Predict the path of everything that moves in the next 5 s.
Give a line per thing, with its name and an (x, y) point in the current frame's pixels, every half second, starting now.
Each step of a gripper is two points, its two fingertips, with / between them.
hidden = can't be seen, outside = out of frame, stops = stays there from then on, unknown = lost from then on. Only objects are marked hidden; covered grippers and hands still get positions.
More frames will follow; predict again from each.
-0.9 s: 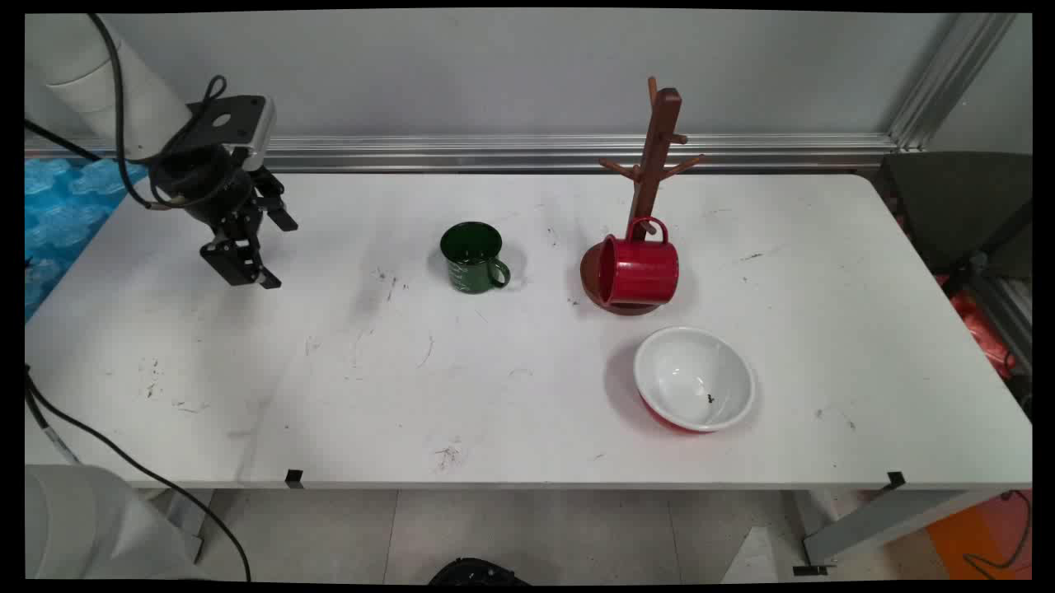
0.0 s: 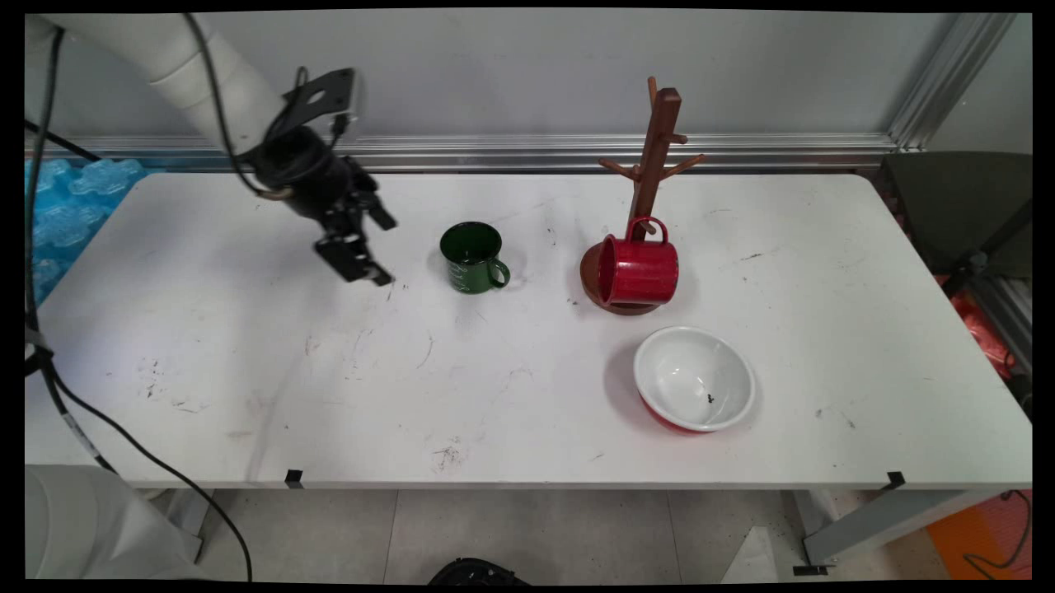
robot gripper: (389, 282)/(392, 226) (470, 272)/(468, 219) (526, 275)/(518, 224) (554, 282)/(542, 232) (583, 289)/(567, 241) (606, 292)/(590, 252) (620, 292)/(607, 262) (627, 292)/(615, 268) (629, 289)/(620, 273) (631, 287)/(624, 278) (623, 290)/(618, 282)

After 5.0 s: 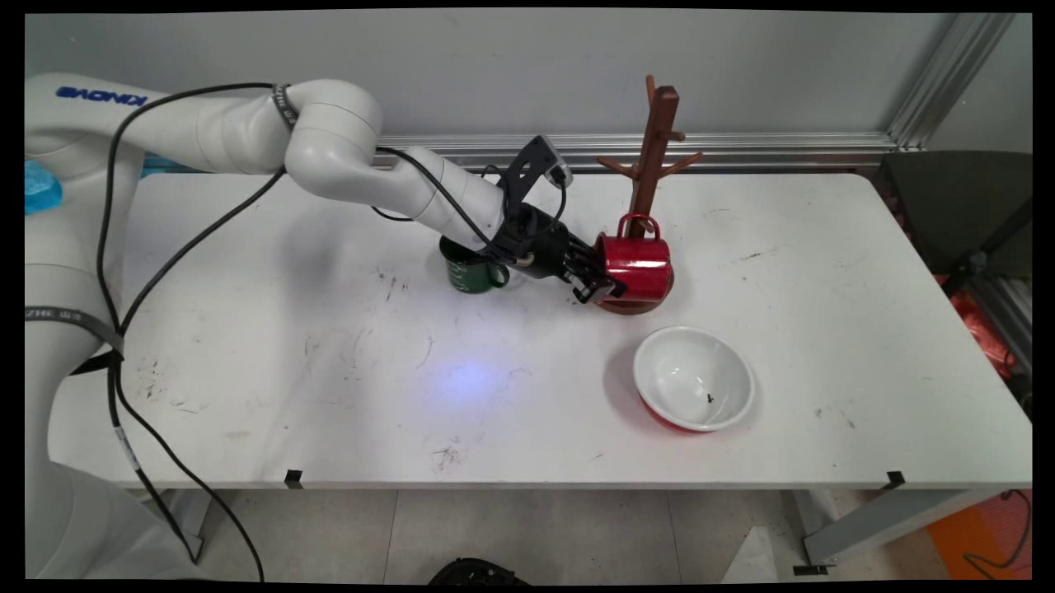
red mug: (633, 265) (636, 261) (640, 262) (644, 263) (627, 270) (582, 280) (526, 284) (475, 283) (430, 282) (417, 282) (418, 285)
robot gripper: (623, 290)/(618, 282) (628, 287)/(623, 279) (631, 288)/(626, 280) (634, 290)/(630, 282) (612, 297)/(608, 287) (562, 304)/(560, 295) (503, 307)/(503, 297) (450, 304)/(452, 295) (401, 301)/(405, 293) (386, 302)/(391, 294) (387, 305)/(392, 296)

